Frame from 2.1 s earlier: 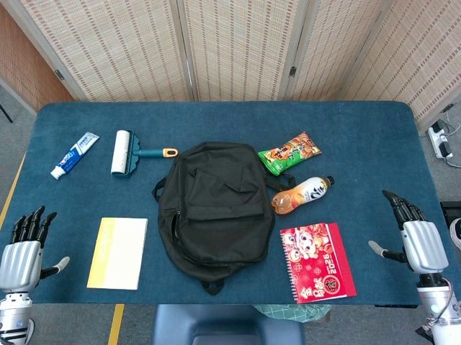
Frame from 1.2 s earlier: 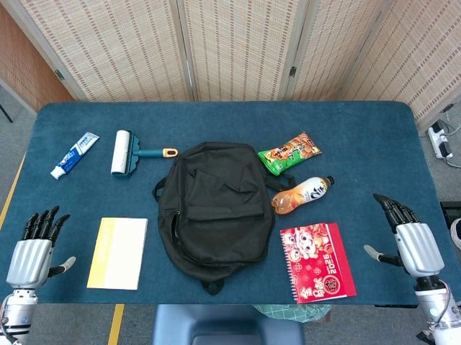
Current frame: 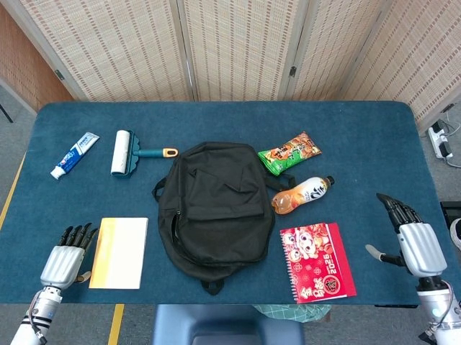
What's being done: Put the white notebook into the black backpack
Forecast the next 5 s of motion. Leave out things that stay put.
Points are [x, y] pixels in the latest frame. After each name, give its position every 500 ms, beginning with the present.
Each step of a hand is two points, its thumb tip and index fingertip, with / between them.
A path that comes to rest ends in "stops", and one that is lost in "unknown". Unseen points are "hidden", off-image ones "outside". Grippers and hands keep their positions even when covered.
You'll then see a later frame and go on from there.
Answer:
white notebook with yellow stripe: [120, 253] [140, 244] [140, 244] [140, 244] [140, 244] [142, 242] [142, 238] [142, 235] [142, 233] stops
left robot hand: [91, 273]/[97, 229] [119, 271]/[128, 228] [113, 264]/[123, 226] [110, 270]/[125, 243] [121, 270]/[135, 241] [124, 267]/[137, 239] [127, 262]/[137, 237] [125, 258]/[134, 232] [127, 257]/[136, 231] [130, 256]/[138, 234] [133, 255]/[137, 238]

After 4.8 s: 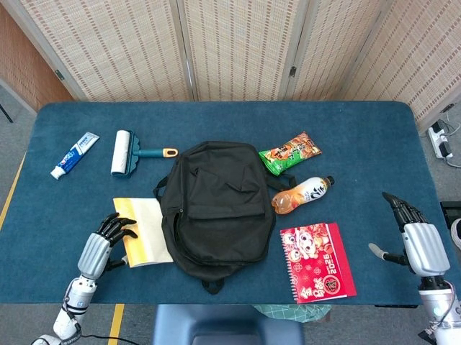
white notebook with yellow stripe: [143, 231] [144, 233] [141, 235] [128, 236] [122, 238] [123, 240] [123, 241] [123, 241] [125, 241] [148, 253] [175, 264]
left robot hand: [131, 255]/[137, 236] [135, 256]/[137, 241] [130, 257]/[133, 244] [115, 260]/[115, 249] [107, 263]/[109, 252] [109, 267]/[112, 255] [109, 267]/[112, 257] [109, 267]/[112, 257] [111, 266]/[113, 256] [130, 276]/[133, 269] [151, 284]/[156, 278]
right robot hand: [370, 244]/[382, 192] [369, 244]/[382, 192] [362, 244]/[372, 193] [332, 249]/[331, 198] [278, 264]/[257, 221] [249, 267]/[224, 231] [243, 259]/[223, 226] [237, 248]/[223, 229] [230, 236]/[219, 223] [215, 208]/[204, 191] [204, 196]/[197, 179]

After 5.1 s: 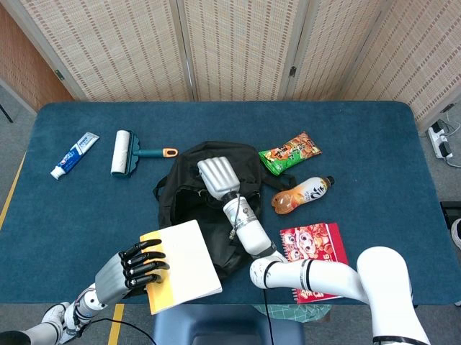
white notebook with yellow stripe: [181, 266] [200, 258] [217, 249] [215, 247] [207, 228] [200, 212] [197, 207] [196, 212] [194, 215] [198, 213] [200, 215]
left robot hand: [156, 286]/[161, 280] [179, 275]/[184, 269] [197, 263]/[202, 257] [202, 259]/[207, 256] [195, 243]/[202, 234] [191, 228]/[197, 217] [188, 223]/[193, 208] [185, 231]/[188, 206] [180, 240]/[183, 208] [187, 236]/[190, 206] [194, 237]/[198, 210]
right robot hand: [202, 193]/[196, 177] [197, 196]/[191, 179] [192, 198]/[186, 180] [187, 201]/[179, 185] [186, 208]/[176, 190] [184, 210]/[175, 193] [188, 209]/[179, 192] [192, 208]/[183, 189] stops

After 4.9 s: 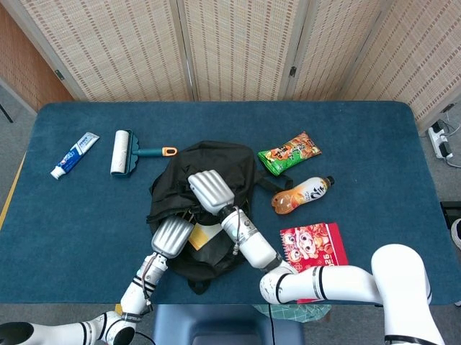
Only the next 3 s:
left robot hand: [195, 236]/[199, 210] [189, 237]/[196, 211] [160, 244]/[169, 210] [124, 242]/[126, 209] [104, 240]/[103, 203] [91, 238]/[89, 201] [71, 249]/[63, 212]
right robot hand: [193, 209]/[184, 191] [197, 209]/[187, 190] [198, 208]/[189, 189] [201, 215]/[192, 188] [200, 247]/[189, 196] [264, 216]/[254, 187] [349, 221]/[347, 180]

